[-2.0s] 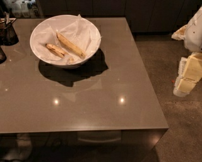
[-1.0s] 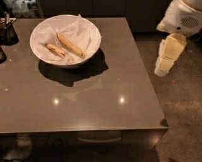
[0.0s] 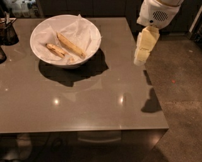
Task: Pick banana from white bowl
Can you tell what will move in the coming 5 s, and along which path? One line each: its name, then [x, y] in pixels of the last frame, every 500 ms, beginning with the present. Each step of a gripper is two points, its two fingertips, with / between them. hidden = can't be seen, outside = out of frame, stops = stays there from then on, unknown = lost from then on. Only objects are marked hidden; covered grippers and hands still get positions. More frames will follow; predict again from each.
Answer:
white robot gripper with yellow fingers: [138, 64]/[138, 22] [112, 50]/[114, 17] [97, 43]/[101, 15] [88, 41]/[95, 16] [80, 40]/[88, 16] [74, 40]/[83, 18] [71, 43]/[81, 22] [70, 46]/[80, 26] [68, 50]/[79, 31] [70, 51]/[79, 35] [71, 51]/[79, 38]

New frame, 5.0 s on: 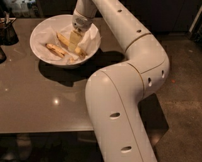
long yellow banana: [71, 45] [71, 45] [71, 45] [71, 46] [71, 46] [71, 47] [70, 47] [70, 43] [70, 42] [70, 39] [70, 34]
white robot gripper with yellow fingers: [71, 51]/[79, 38] [72, 52]/[79, 39] [72, 52]/[78, 41] [72, 52]/[77, 43] [73, 53]/[77, 45] [72, 52]/[76, 46] [72, 52]/[75, 46] [73, 47]/[76, 41] [73, 44]/[75, 38] [73, 40]/[75, 35] [74, 35]/[76, 30]

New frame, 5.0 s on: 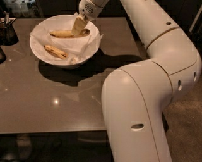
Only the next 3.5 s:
long yellow banana: [70, 34] [69, 34] [69, 33] [69, 37] [67, 39] [65, 39] [62, 46] [62, 50]
white robot gripper with yellow fingers: [74, 35]/[76, 30] [74, 35]/[76, 30] [75, 34]/[77, 29] [74, 39]/[76, 33] [72, 41]/[75, 35] [71, 42]/[73, 36] [68, 49]/[71, 42] [67, 52]/[70, 45]

